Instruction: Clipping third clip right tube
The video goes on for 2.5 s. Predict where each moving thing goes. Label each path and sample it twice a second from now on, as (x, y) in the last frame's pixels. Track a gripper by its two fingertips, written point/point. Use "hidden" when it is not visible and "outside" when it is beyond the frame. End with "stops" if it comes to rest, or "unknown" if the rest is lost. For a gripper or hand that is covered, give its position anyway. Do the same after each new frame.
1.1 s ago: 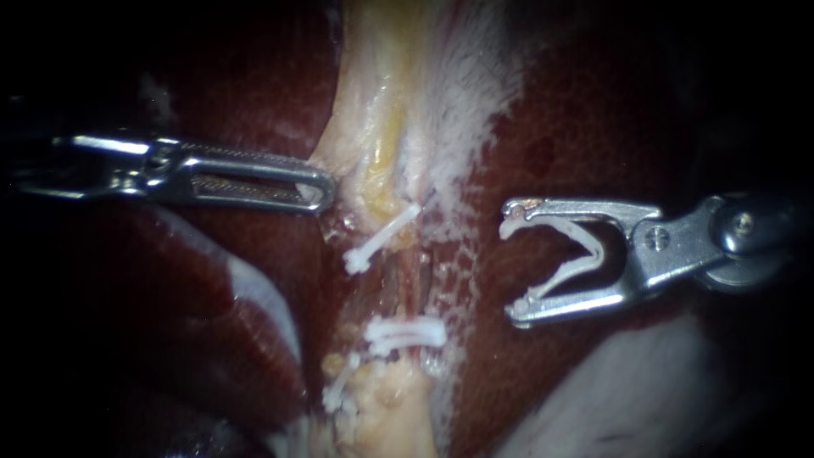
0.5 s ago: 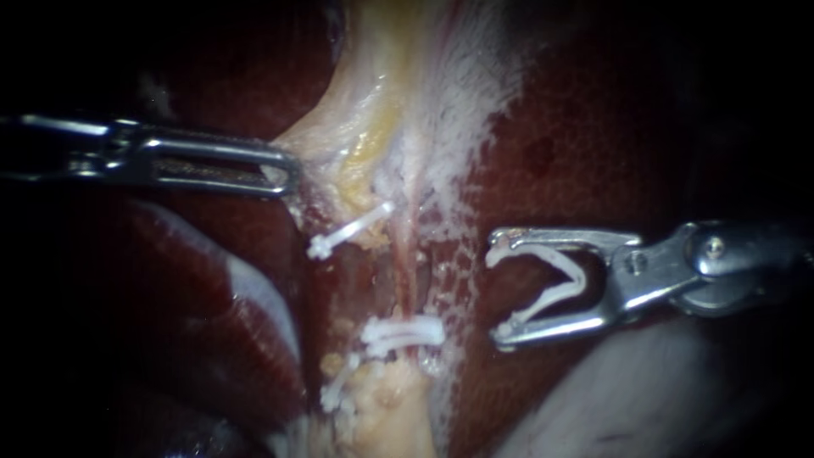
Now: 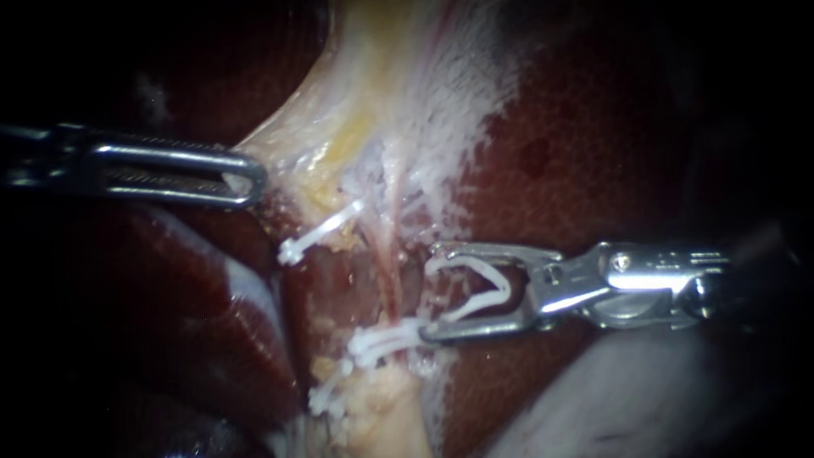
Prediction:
white surgical clip: (471, 288) (444, 287) (418, 287) (397, 286) stops
right gripper: (430, 251)/(421, 333) (403, 252)/(395, 331) (376, 253)/(369, 328) (355, 256)/(349, 324) (355, 265)/(351, 316) (356, 273)/(353, 307)

